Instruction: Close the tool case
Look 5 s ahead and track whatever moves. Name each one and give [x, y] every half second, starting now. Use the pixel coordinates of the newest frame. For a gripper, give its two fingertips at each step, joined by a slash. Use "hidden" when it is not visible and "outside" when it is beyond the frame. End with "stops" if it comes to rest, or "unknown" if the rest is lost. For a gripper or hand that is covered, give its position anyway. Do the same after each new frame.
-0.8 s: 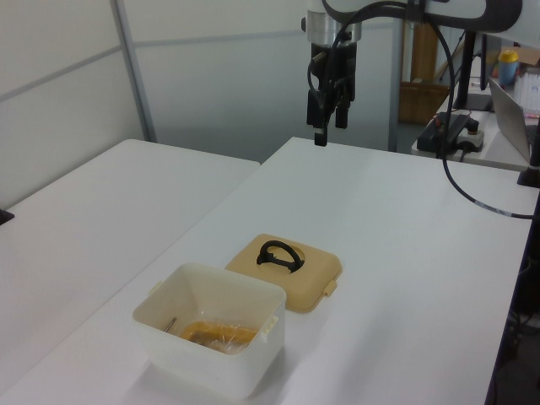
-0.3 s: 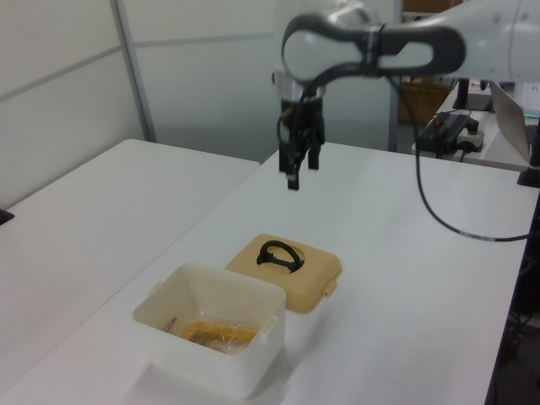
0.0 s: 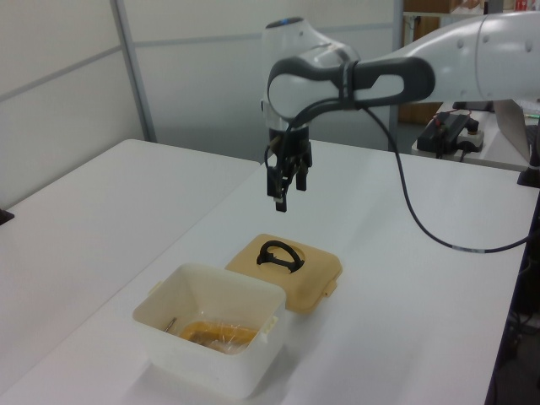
tan case lid with black handle: [283, 271] [283, 271] [283, 271] [283, 271] [282, 258] [284, 223] [266, 225] [242, 247] [235, 272] [229, 293] [220, 301]
gripper: [301, 192]/[282, 212] [297, 217]/[279, 238] [292, 230]/[275, 251] [288, 248]/[280, 258] [281, 248]/[279, 250] [288, 200]/[286, 202] [277, 186]/[274, 188] [245, 222]/[242, 224] [236, 248]/[234, 251] [230, 264]/[227, 267] [221, 274]/[218, 277]

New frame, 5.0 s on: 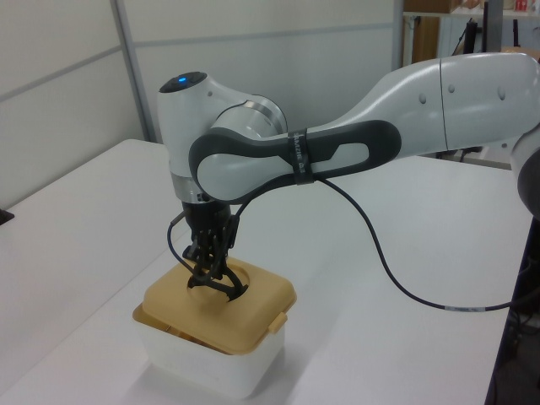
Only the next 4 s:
gripper: [221, 274]/[217, 277] [218, 270]/[208, 279] [222, 262]/[195, 289] [238, 249]/[210, 280] [274, 192]/[249, 220] [314, 154]/[291, 177] [323, 150]/[302, 171] [328, 135]/[305, 156] [330, 126]/[307, 147]

